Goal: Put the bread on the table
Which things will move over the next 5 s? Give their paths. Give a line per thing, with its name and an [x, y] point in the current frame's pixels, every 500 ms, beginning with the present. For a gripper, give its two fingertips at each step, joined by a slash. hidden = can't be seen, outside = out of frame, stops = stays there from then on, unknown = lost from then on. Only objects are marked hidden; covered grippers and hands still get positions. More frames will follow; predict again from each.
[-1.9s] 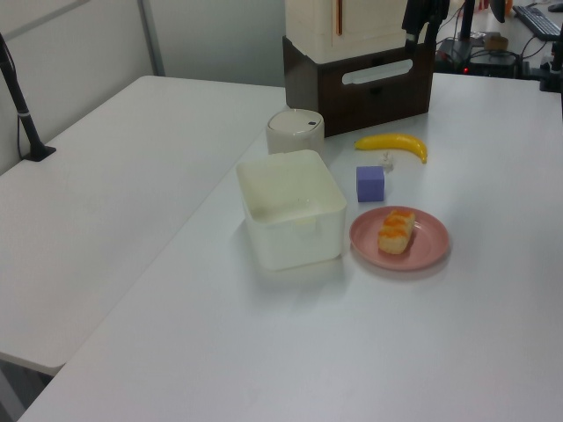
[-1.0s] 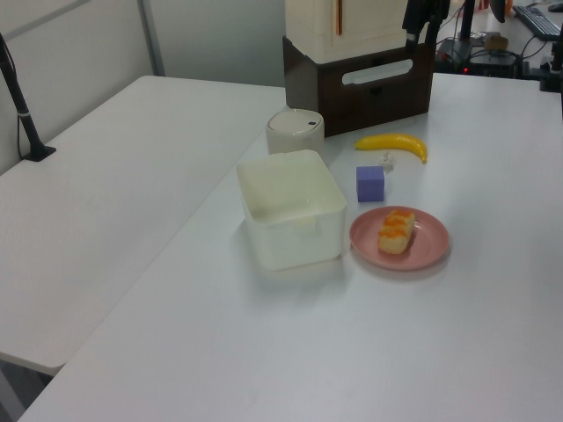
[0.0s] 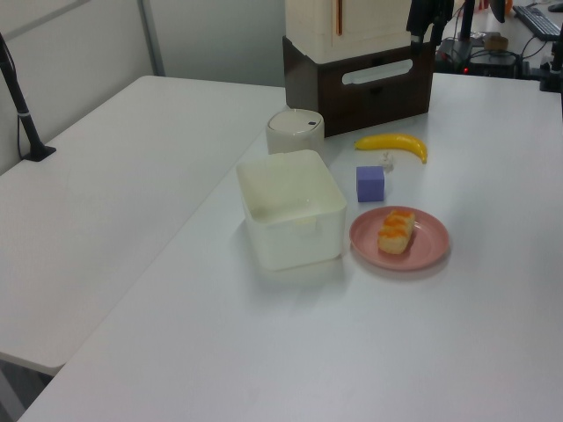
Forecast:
gripper: [434, 45]/[415, 55] [435, 45]/[416, 54] [431, 45]/[413, 56] [439, 51]/[428, 65] [434, 73]/[446, 91] [416, 110]/[435, 131] [409, 155]/[429, 180] [403, 187]/[424, 214] [400, 197]/[424, 223] [397, 206]/[424, 231] [405, 216]/[418, 227]

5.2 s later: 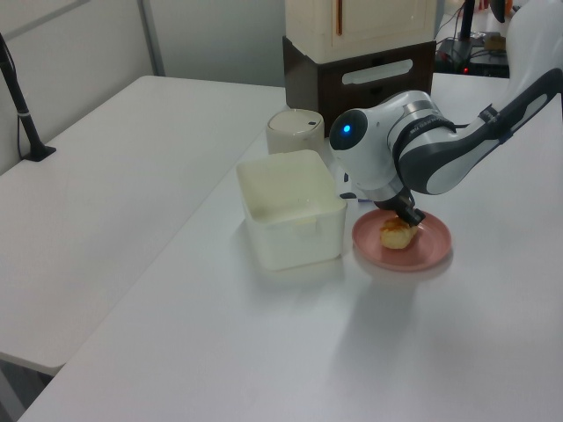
bread roll: [399, 230] [396, 223] [404, 189] [421, 167] [433, 165] [438, 172] [436, 179] stops
gripper: [408, 218]/[414, 223] [405, 213]/[408, 216] [414, 180]/[416, 183] [433, 155]/[435, 157] [446, 152]/[448, 154] [450, 163]/[452, 165] [447, 168]/[449, 170] [438, 155]/[454, 173] [427, 105]/[436, 127] [428, 61]/[427, 75] [426, 41]/[415, 50]

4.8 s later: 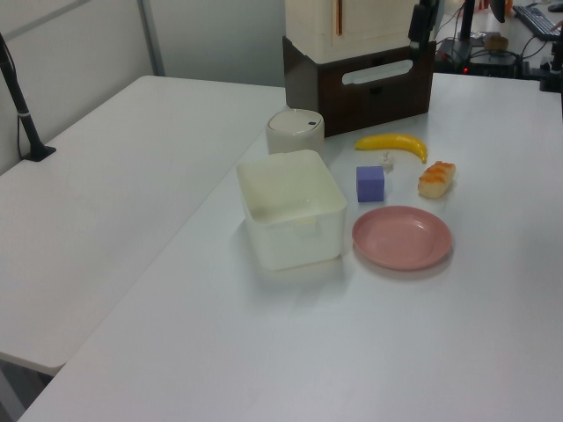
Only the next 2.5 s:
gripper: [422, 51]/[414, 61] [431, 29]/[420, 38] [439, 36]/[428, 45] stops

